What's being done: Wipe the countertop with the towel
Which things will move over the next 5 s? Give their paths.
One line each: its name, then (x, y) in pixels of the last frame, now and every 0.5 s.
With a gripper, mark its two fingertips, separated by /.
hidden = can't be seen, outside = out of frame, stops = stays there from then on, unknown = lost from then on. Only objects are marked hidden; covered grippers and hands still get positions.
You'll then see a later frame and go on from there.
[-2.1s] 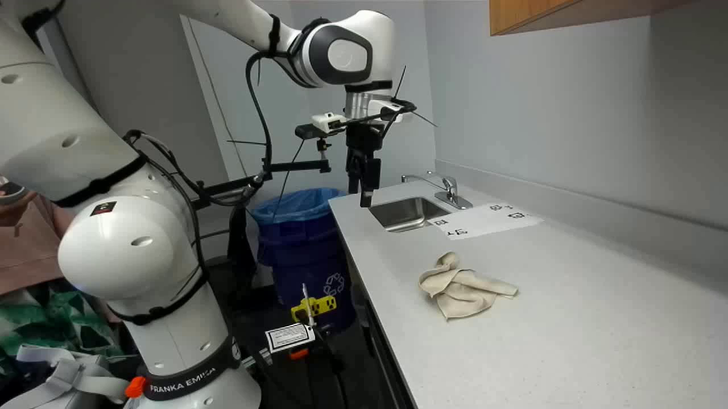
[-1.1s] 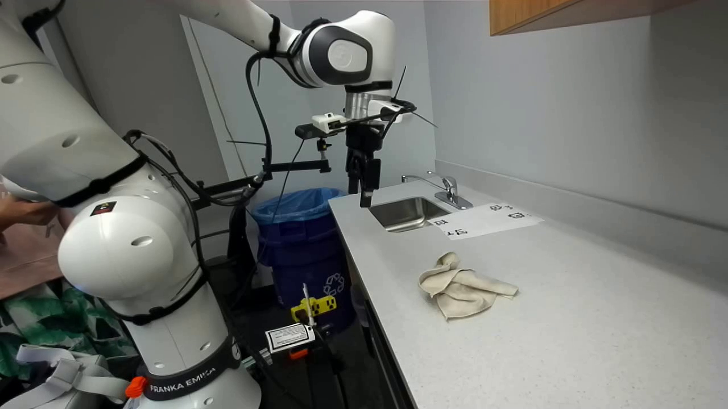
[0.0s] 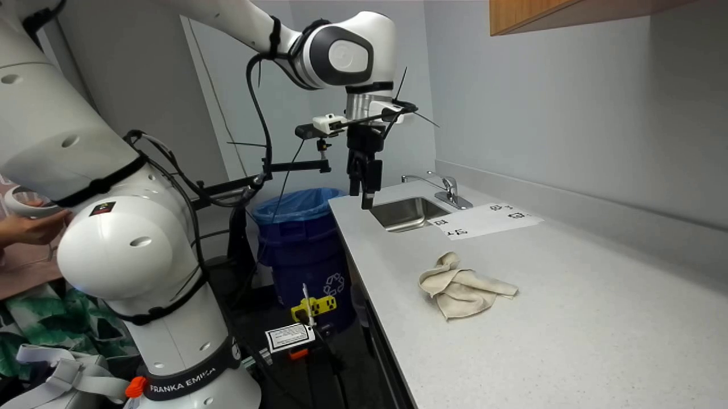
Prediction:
beige towel: (462, 287) (462, 287) (462, 287) (462, 287) (462, 287) (462, 287) (462, 287) (464, 286) (458, 269) (477, 253) (519, 251)
gripper: (367, 208)/(356, 196) (395, 218)/(379, 208) (433, 233)/(412, 222) (447, 234)/(425, 224) (451, 242)/(430, 230) (468, 270)/(447, 254) (468, 287)/(448, 269) (467, 287)/(456, 276) (459, 269)/(457, 267) (478, 251)/(476, 250) (522, 247)/(520, 246)

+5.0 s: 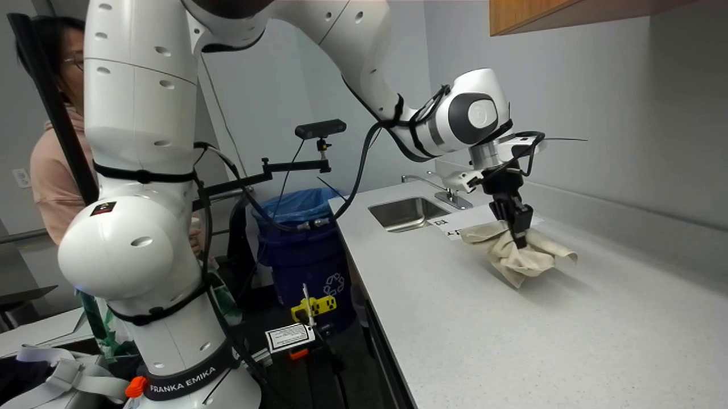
beige towel: (519, 251) (545, 253) (558, 267) (560, 279) (549, 285) (535, 288) (525, 291) (517, 293) (545, 268) (564, 254) (577, 265)
gripper: (522, 247)/(520, 246) (550, 245)/(548, 244) (560, 264)/(558, 262) (560, 281)/(558, 279) (553, 285)/(551, 283) (536, 291)/(534, 289) (512, 298)/(511, 296) (515, 296)/(513, 294) (549, 264)/(547, 263) (565, 242)/(563, 241) (581, 260)/(579, 258)

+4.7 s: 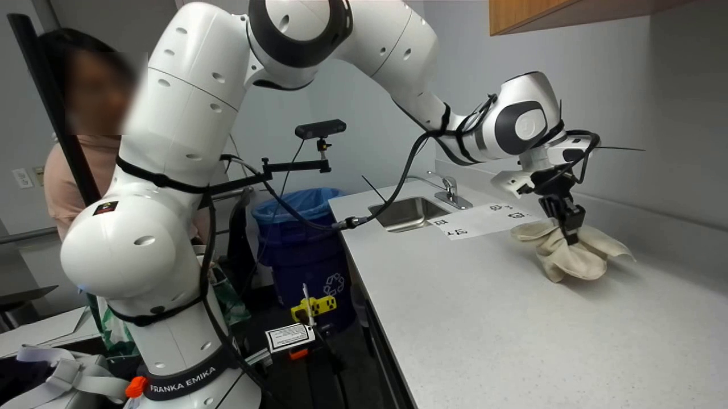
beige towel: (571, 251) (583, 278) (573, 279) (560, 281) (545, 284) (526, 290) (522, 292) (541, 286) (580, 275) (612, 274) (626, 277)
gripper: (572, 243)/(570, 241) (584, 273)/(582, 271) (573, 278)/(570, 276) (560, 281)/(558, 279) (542, 287)/(540, 285) (523, 294)/(522, 292) (519, 294)/(517, 292) (537, 281)/(535, 279) (580, 262)/(577, 260) (620, 261)/(617, 259) (626, 267)/(624, 265)

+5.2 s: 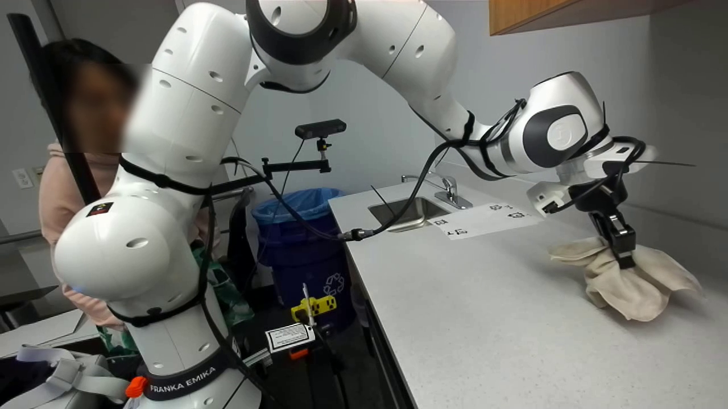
beige towel: (627, 278) (625, 279) (621, 281) (625, 290) (629, 301) (629, 301) (629, 301) (629, 301) (629, 301) (629, 301) (639, 304)
gripper: (628, 267)/(626, 265) (627, 268)/(622, 264) (626, 270)/(619, 262) (626, 269)/(619, 261) (628, 272)/(616, 259) (621, 268)/(620, 267) (622, 273)/(615, 266) (617, 279)/(601, 262) (609, 279)/(592, 259) (608, 279)/(592, 259) (609, 295)/(594, 274)

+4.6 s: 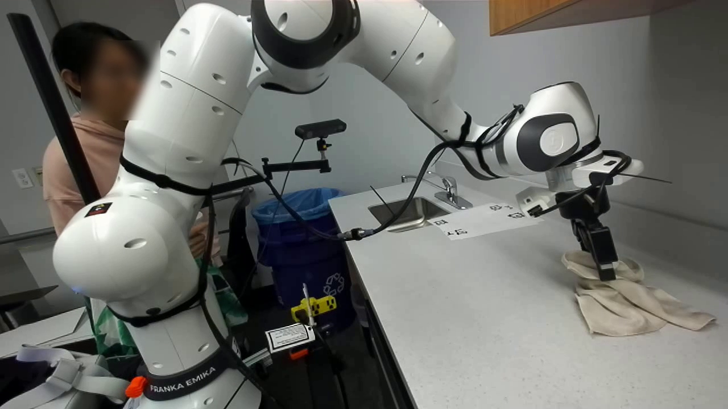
beige towel: (629, 301) (641, 304) (653, 307) (665, 311) (672, 318) (678, 325) (668, 325) (631, 312) (639, 319) (681, 336) (677, 327)
gripper: (608, 279)/(592, 259) (609, 302)/(594, 281) (612, 306)/(603, 294) (644, 316)/(642, 312) (708, 351)/(706, 347) (707, 356)/(705, 352) (632, 322)/(630, 318) (581, 304)/(579, 302) (610, 321)/(609, 318) (675, 347)/(673, 343) (670, 340)/(668, 336)

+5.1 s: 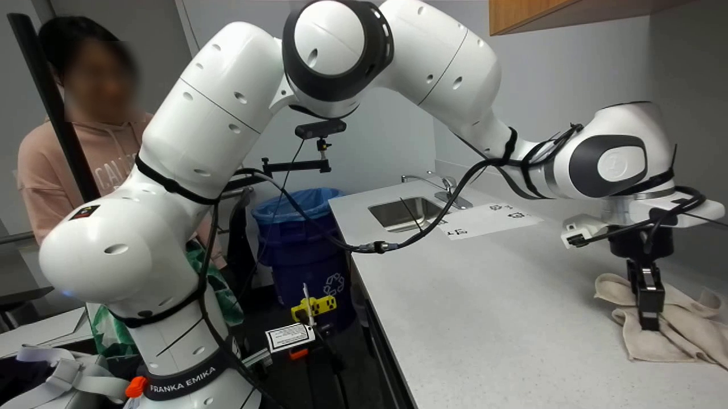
beige towel: (673, 324) (667, 345) (661, 366) (653, 386) (627, 384) (600, 381) (578, 364) (580, 344) (615, 361) (647, 386) (630, 396)
gripper: (652, 331)/(651, 327) (613, 327)/(612, 324) (629, 369)/(629, 364) outside outside outside (553, 372)/(554, 368) (549, 327)/(550, 324) (583, 355)/(584, 350) outside/(640, 408) outside

